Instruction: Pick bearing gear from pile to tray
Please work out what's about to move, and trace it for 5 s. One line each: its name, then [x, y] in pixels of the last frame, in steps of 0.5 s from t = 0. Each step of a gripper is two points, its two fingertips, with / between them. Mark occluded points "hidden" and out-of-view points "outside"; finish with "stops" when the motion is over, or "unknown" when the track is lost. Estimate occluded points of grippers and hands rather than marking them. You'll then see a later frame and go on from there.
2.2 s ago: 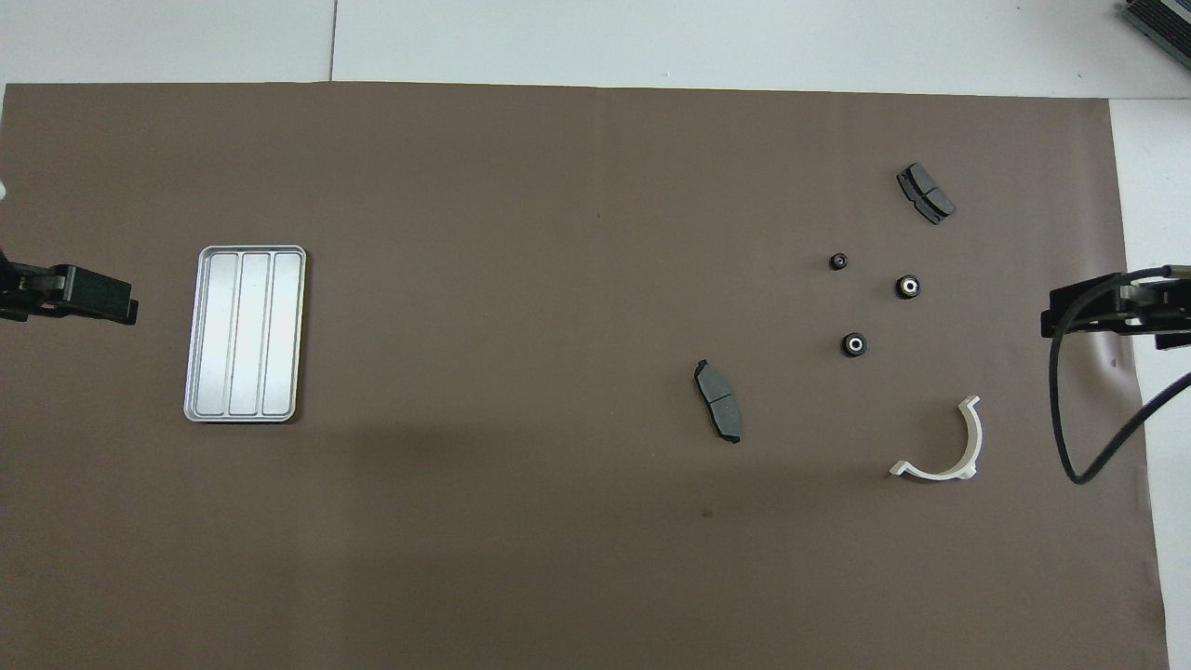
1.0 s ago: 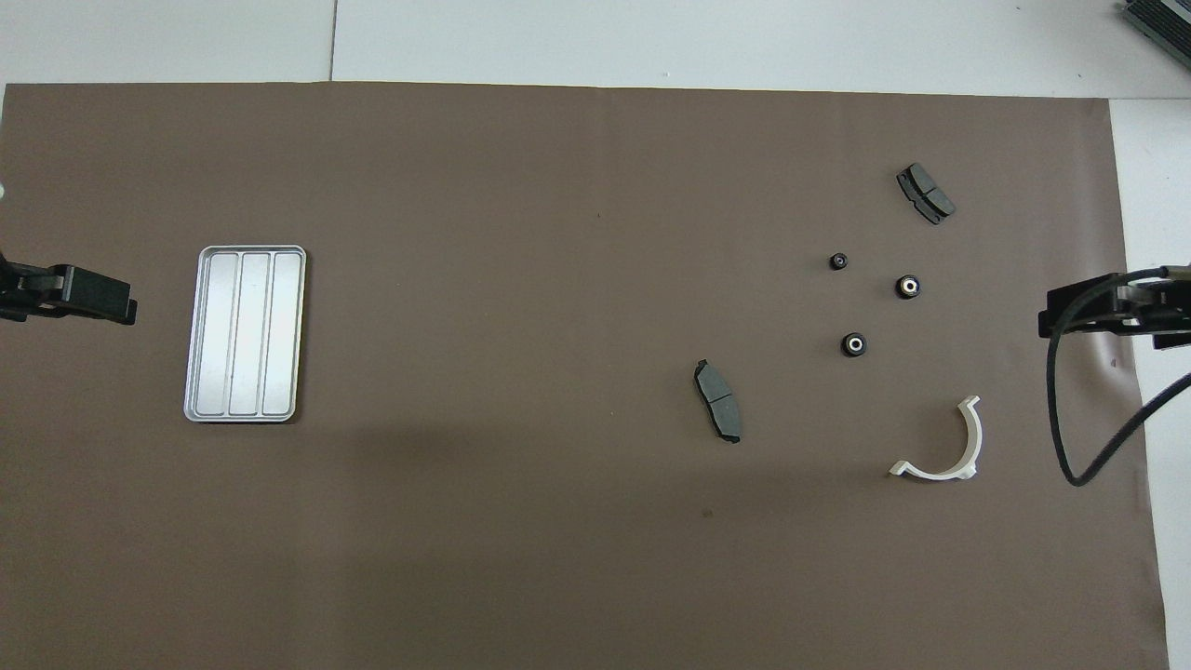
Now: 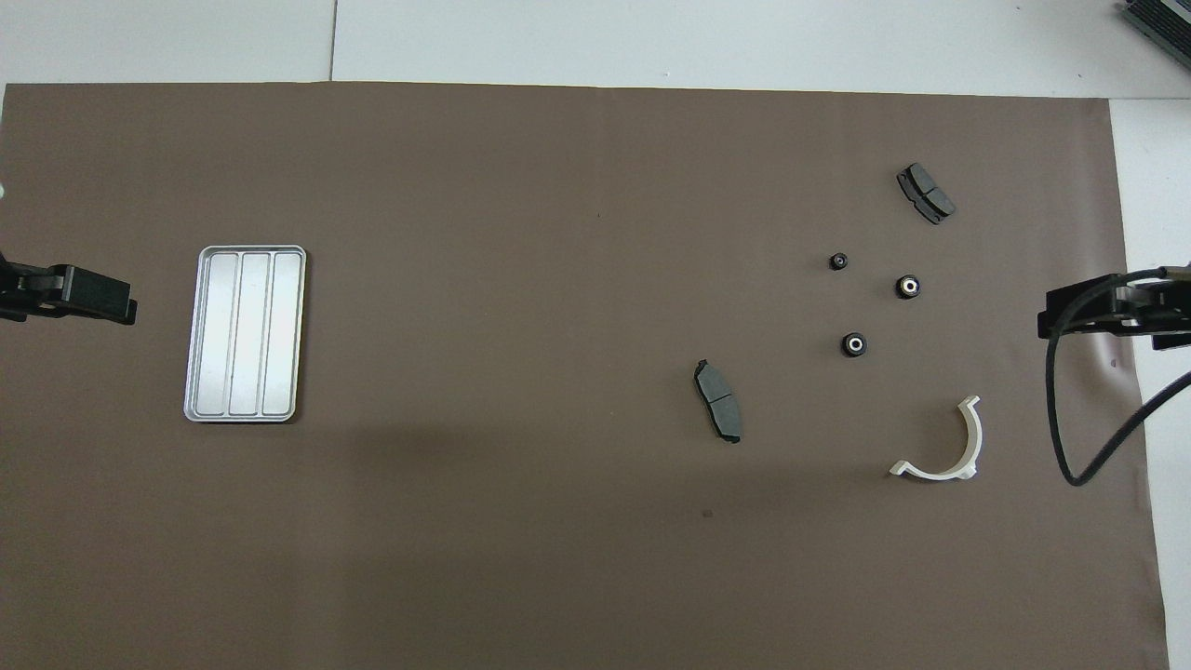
robot's right gripper: [1154, 336]/[1045, 326] [1155, 336]/[1046, 326] [1158, 337]/[1049, 327] [1154, 337]/[1045, 327] [1073, 314]/[979, 312] [958, 284]/[885, 288] [905, 317]/[842, 329] [897, 331]/[837, 349] [892, 336]/[838, 355] [881, 341]/[844, 354] [860, 335]/[838, 342]

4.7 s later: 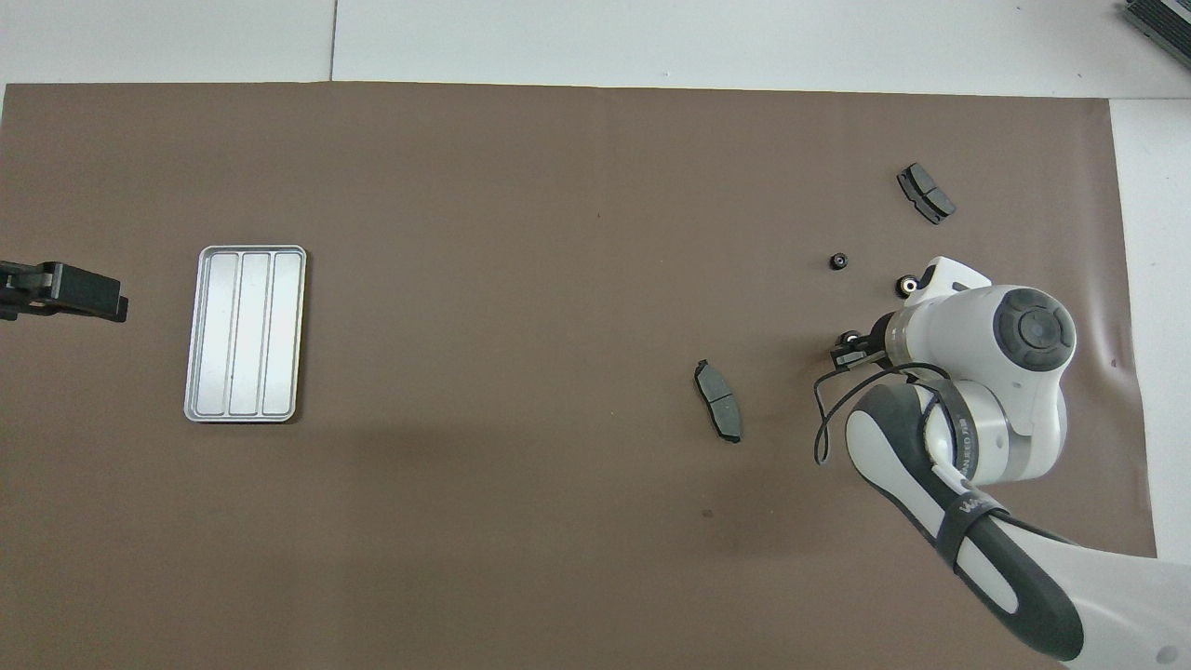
black bearing gear with silver centre: [850, 342] hidden hidden hidden hidden hidden hidden [525, 387] stops
robot's left gripper: [111, 307]/[7, 306] [111, 307]/[7, 306] [111, 307]/[7, 306] [115, 307]/[11, 305] [103, 308]/outside [111, 310]/[7, 315] [176, 291]/[75, 304] [410, 273]/[326, 290] [516, 290]/[446, 307] [544, 342]/[481, 359] [544, 358]/[488, 374]
robot's right gripper: [866, 342]/[845, 350] [851, 324]/[826, 329] [738, 329]/[711, 328] [603, 360]/[577, 357] [533, 390]/[509, 386] [540, 391]/[516, 388] [582, 367]/[516, 355] [765, 277]/[691, 272] [902, 249]/[832, 258] [944, 262]/[886, 281] [931, 280]/[879, 304]

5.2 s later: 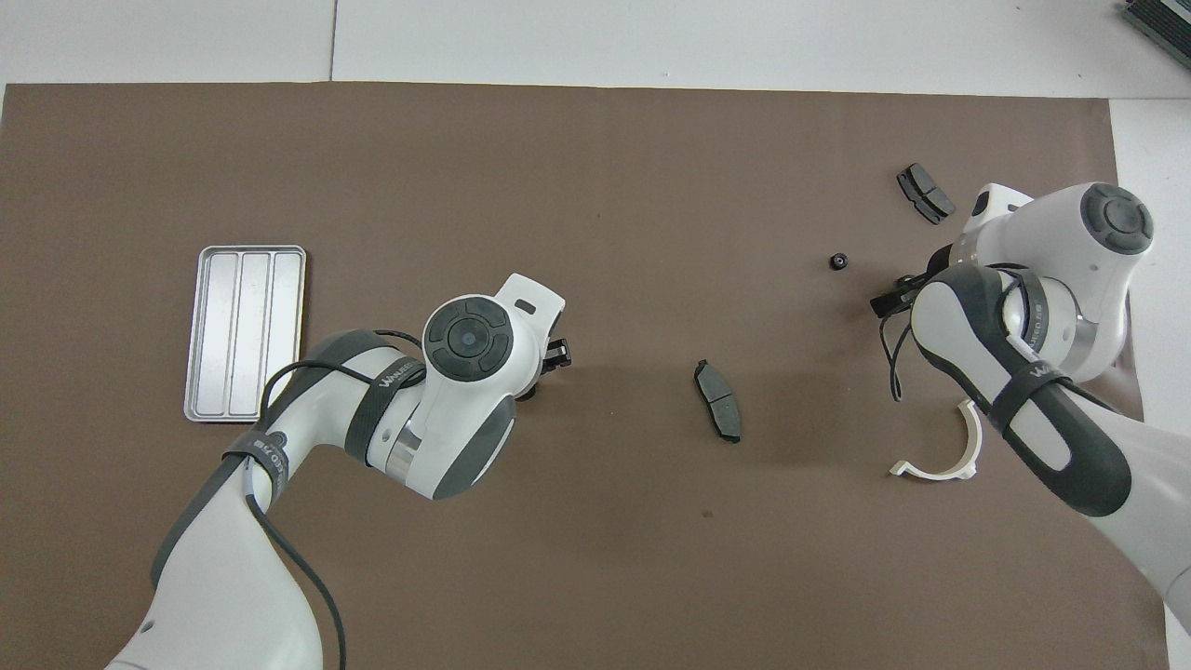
black bearing gear with silver centre: [525, 387] hidden hidden hidden [287, 299] [249, 339] [259, 342] [259, 342] hidden [259, 342] [259, 342]
black bearing gear with silver centre: [908, 287] hidden hidden hidden hidden hidden hidden hidden [536, 385] [536, 385] hidden
robot's left gripper: [543, 362]/[494, 376] [538, 371]/[505, 381] [534, 375]/[511, 381] [454, 305]/[430, 314] [278, 285]/[252, 291] [257, 328]/[232, 332] [275, 315]/[207, 323] [367, 290]/[300, 306] [529, 342]/[462, 351] [559, 365]/[510, 369] [551, 373]/[524, 375]
robot's right gripper: [926, 281]/[883, 301] [915, 279]/[894, 288] [897, 275]/[875, 282] [818, 282]/[792, 284] [673, 320]/[646, 318] [564, 380]/[540, 376] [559, 384]/[525, 378] [618, 341]/[553, 328] [801, 256]/[730, 255] [895, 239]/[828, 248] [882, 249]/[821, 262]

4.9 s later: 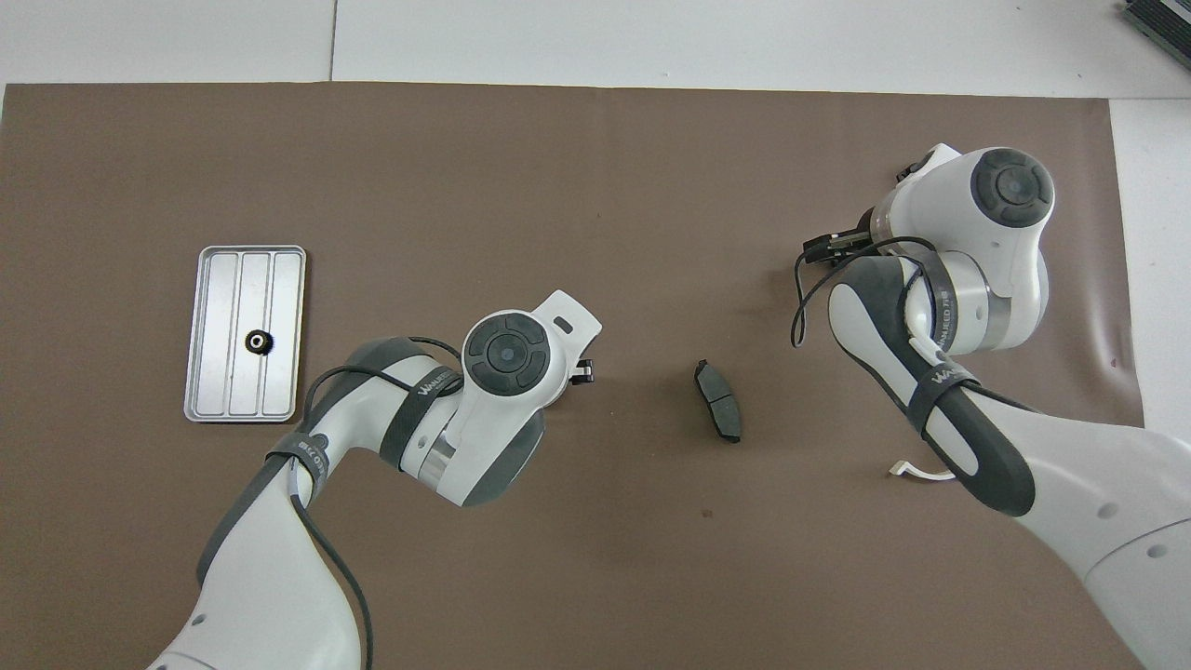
black bearing gear with silver centre: hidden hidden hidden [284, 310] [219, 332] [218, 356] [220, 357] [220, 357] hidden [220, 357] [220, 357]
small black bearing gear: [837, 261] hidden hidden hidden hidden hidden hidden hidden hidden [523, 383] [523, 383]
robot's left gripper: [552, 373]/[524, 375] [547, 370]/[524, 372] [402, 280]/[378, 290] [283, 295]/[259, 303] [219, 331]/[194, 335] [245, 334]/[188, 342] [265, 260]/[195, 274] [347, 238]/[280, 257] [417, 249]/[351, 268] [503, 298]/[446, 309] [532, 353]/[490, 358]
robot's right gripper: [880, 247]/[819, 258] [876, 260]/[822, 271] [864, 258]/[824, 266] [850, 259]/[835, 262] [819, 259]/[803, 261] [692, 290]/[674, 287] [565, 350]/[548, 346] [532, 379]/[516, 376] [553, 389]/[508, 382] [646, 320]/[578, 306] [796, 270]/[719, 259]

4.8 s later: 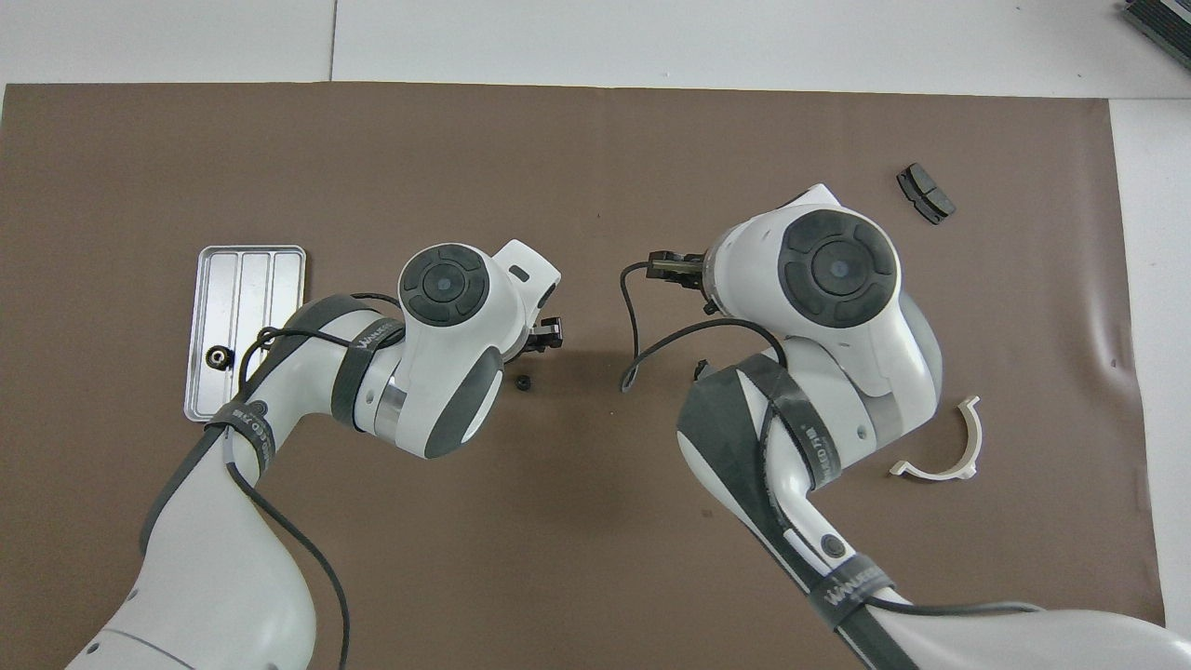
small black bearing gear: [523, 383] [523, 383] hidden hidden hidden hidden [242, 290] stops
robot's left gripper: [535, 340]/[487, 346] [530, 366]/[494, 369] [539, 376]/[507, 378] [531, 378]/[514, 380] [486, 330]/[469, 334] [296, 272]/[278, 274] [245, 282]/[228, 284] [254, 279]/[206, 282] [201, 263]/[119, 266] [132, 283]/[34, 285] [115, 285]/[12, 293]
robot's right gripper: [749, 283]/[674, 272] [910, 261]/[827, 247] [1055, 285]/[966, 265] [1160, 315]/[1055, 289] outside/[1096, 300] outside/[1098, 306] outside/[1101, 311] outside/[1089, 313] stops

